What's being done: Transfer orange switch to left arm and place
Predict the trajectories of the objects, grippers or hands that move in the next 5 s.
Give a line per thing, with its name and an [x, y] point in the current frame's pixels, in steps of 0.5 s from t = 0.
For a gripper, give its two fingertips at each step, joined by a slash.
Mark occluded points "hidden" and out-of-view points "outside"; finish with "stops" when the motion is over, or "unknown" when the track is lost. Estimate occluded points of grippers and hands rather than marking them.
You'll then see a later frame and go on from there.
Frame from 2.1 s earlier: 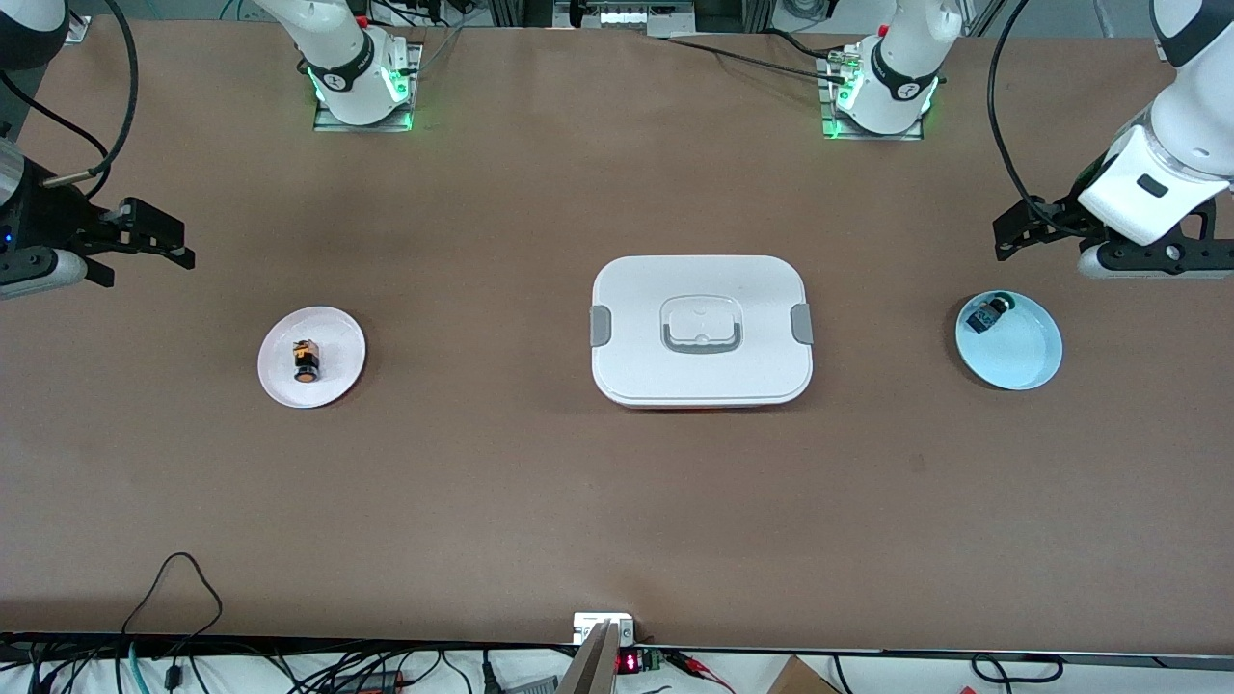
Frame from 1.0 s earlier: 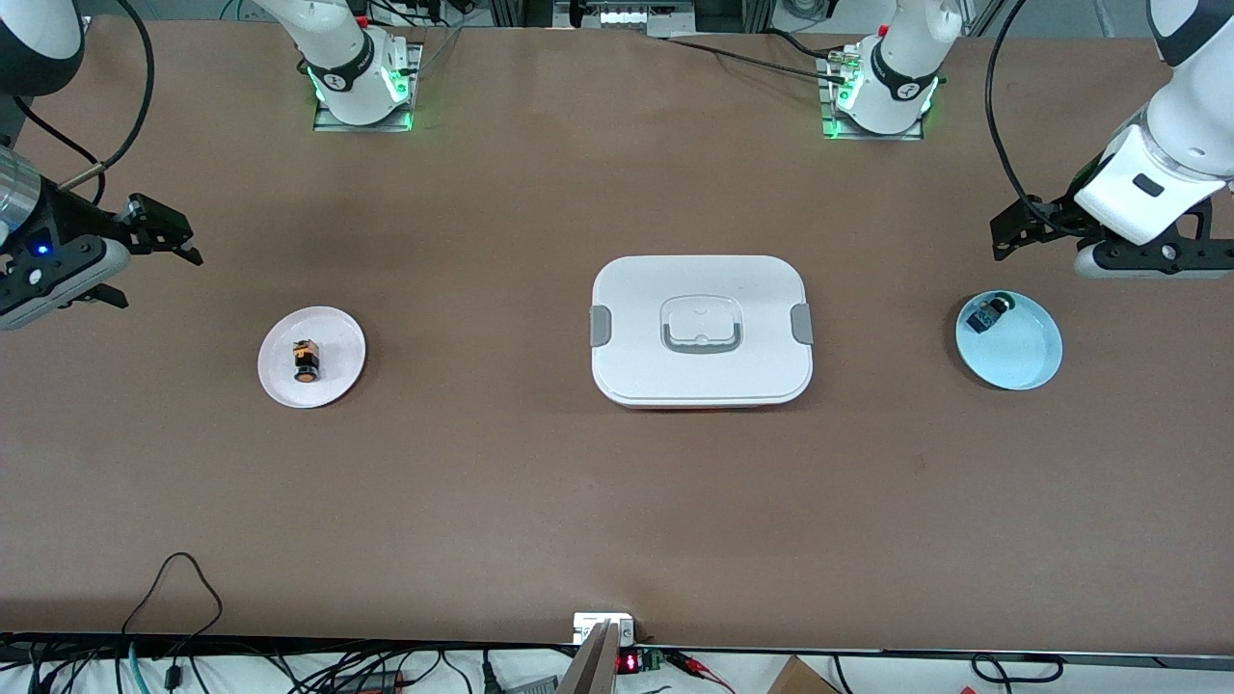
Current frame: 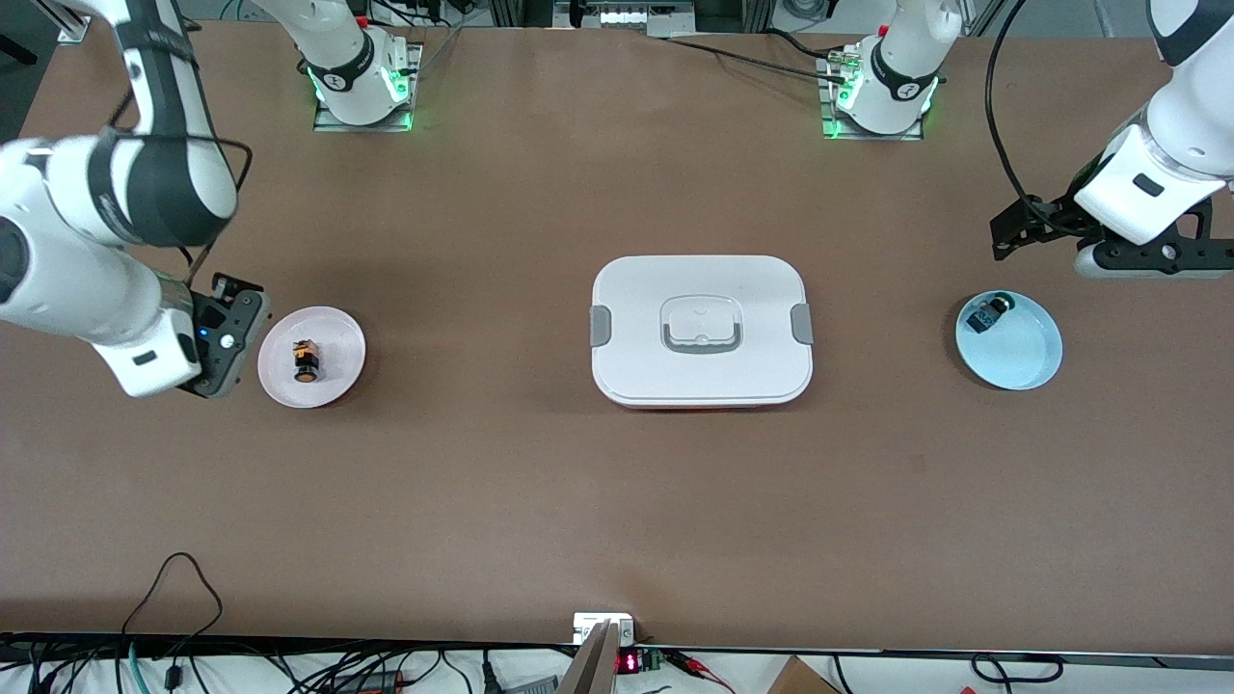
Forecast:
robot's right gripper: [232, 377]/[262, 318] [274, 396]/[280, 342] [295, 392]/[294, 343] [310, 386]/[307, 338] [305, 389]/[301, 343] [306, 388]/[302, 342] [307, 388]/[297, 342] [310, 382]/[294, 339] [309, 379]/[292, 336] [315, 377]/[297, 335] [317, 374]/[301, 339]

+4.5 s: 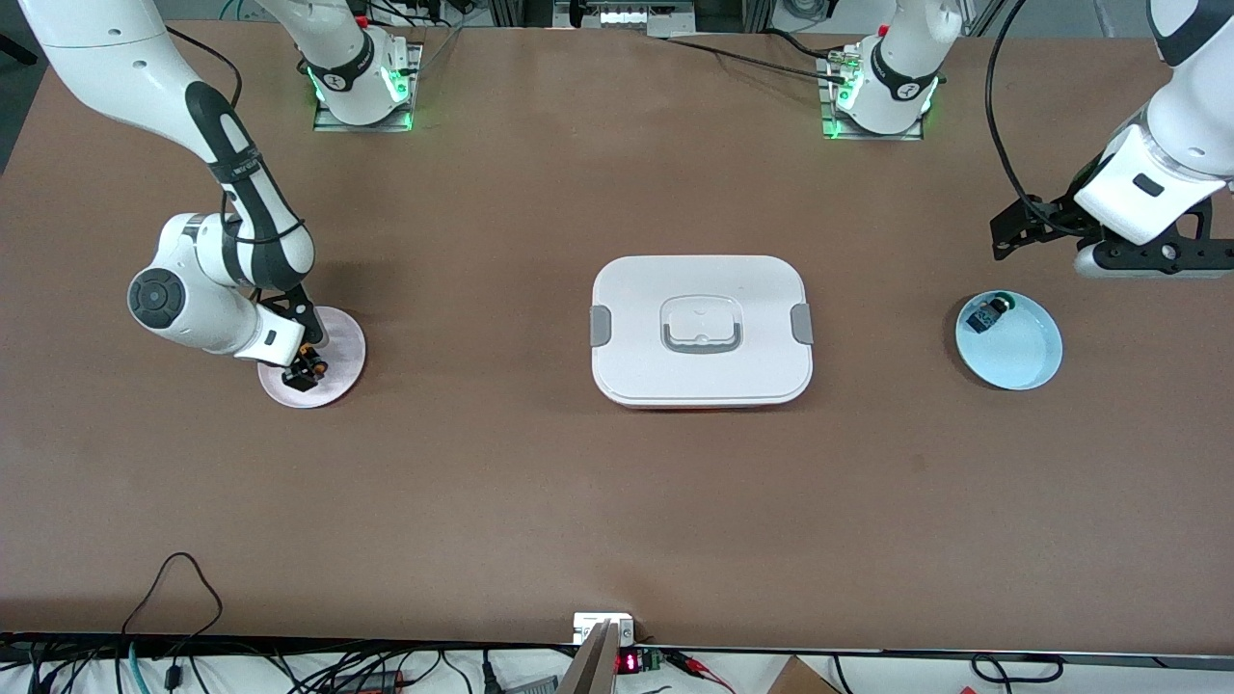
orange and black switch: [308, 362] [308, 362] [308, 362] [340, 361] [430, 340] [559, 305] [634, 264] [670, 245] stops
robot's left gripper: [997, 253]/[1074, 253] [997, 253]/[1074, 253] [997, 253]/[1074, 253] [997, 253]/[1074, 253] [995, 253]/[1072, 253] [982, 244]/[1056, 245] [889, 199]/[940, 210] [842, 185]/[850, 192] [800, 191]/[785, 186] [737, 215]/[720, 212] [717, 234]/[694, 231]
robot's right gripper: [315, 377]/[297, 335] [317, 374]/[301, 340] [318, 376]/[305, 341] [342, 377]/[333, 339] [435, 365]/[435, 321] [568, 331]/[577, 279] [646, 289]/[656, 231] [679, 272]/[691, 213] stops

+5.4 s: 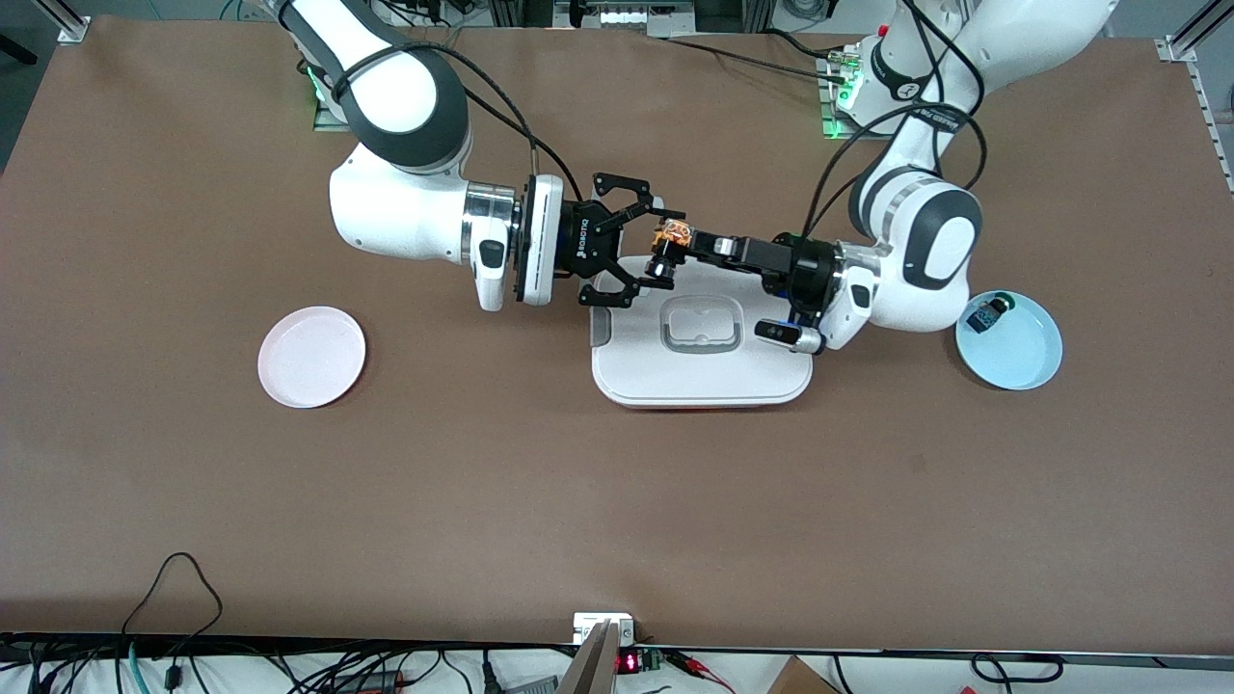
orange and black switch: [669, 247] [667, 248] [668, 249] [672, 253] [704, 262] [776, 280] [874, 283] [989, 299] [1024, 315] [1032, 325] [1031, 335]
robot's left gripper: [692, 240]/[670, 242] [660, 239]/[647, 243] [657, 240]/[649, 243] [661, 245]/[652, 247] [691, 251]/[687, 257] [761, 267]/[767, 276] [856, 269]/[873, 276] [968, 290]/[990, 294] [1008, 304]/[1029, 310] [1020, 323]/[1040, 329] [1027, 332]/[1043, 345]
robot's right gripper: [674, 281]/[685, 219] [674, 282]/[685, 220] [674, 282]/[684, 220] [644, 307]/[659, 229] [485, 370]/[500, 296] [341, 364]/[357, 299] [233, 332]/[274, 285] [196, 293]/[257, 267] [174, 273]/[248, 257] [152, 278]/[230, 267] [151, 282]/[229, 273]

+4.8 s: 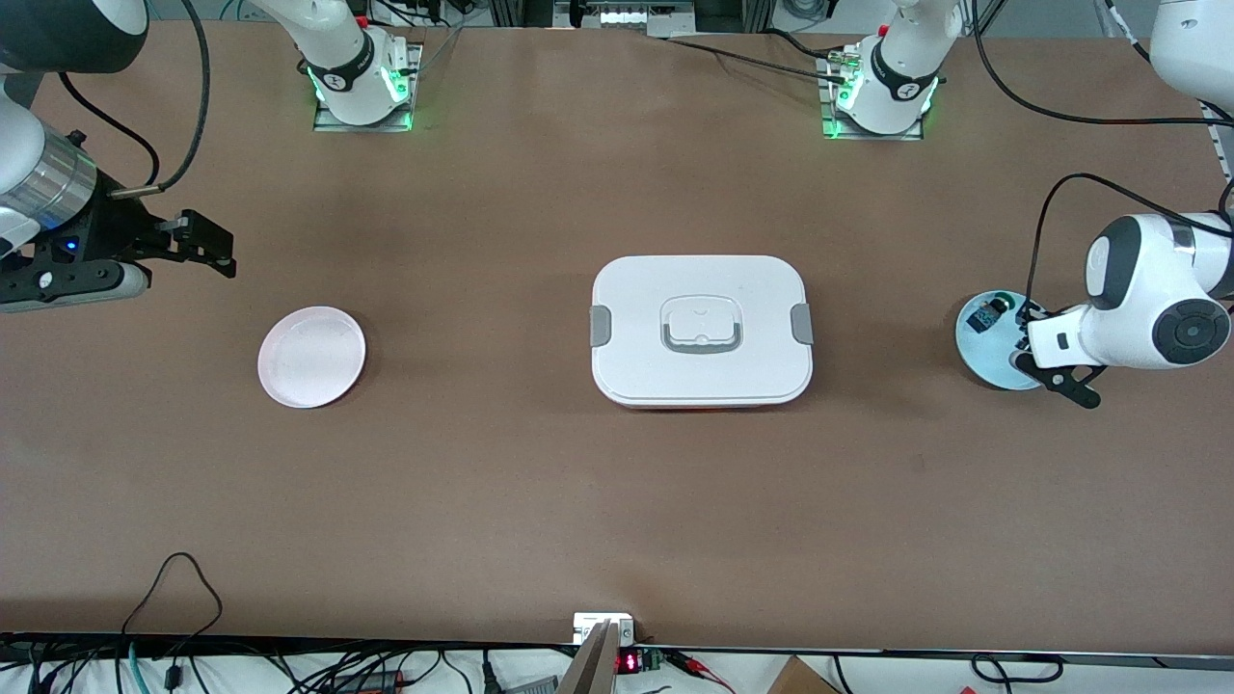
orange and black switch: [1033, 332] [1025, 342] [1018, 351] stops
robot's left gripper: [1024, 326]/[1041, 336] [1025, 341]/[1036, 357] [1012, 343]/[1020, 359] [1012, 343]/[1020, 360] [1008, 335]/[1024, 369] [1031, 315]/[1050, 363] [1063, 281]/[1092, 335] [1010, 268]/[1064, 306] [995, 274]/[1067, 295] [1015, 268]/[1093, 278] [1020, 269]/[1099, 270]

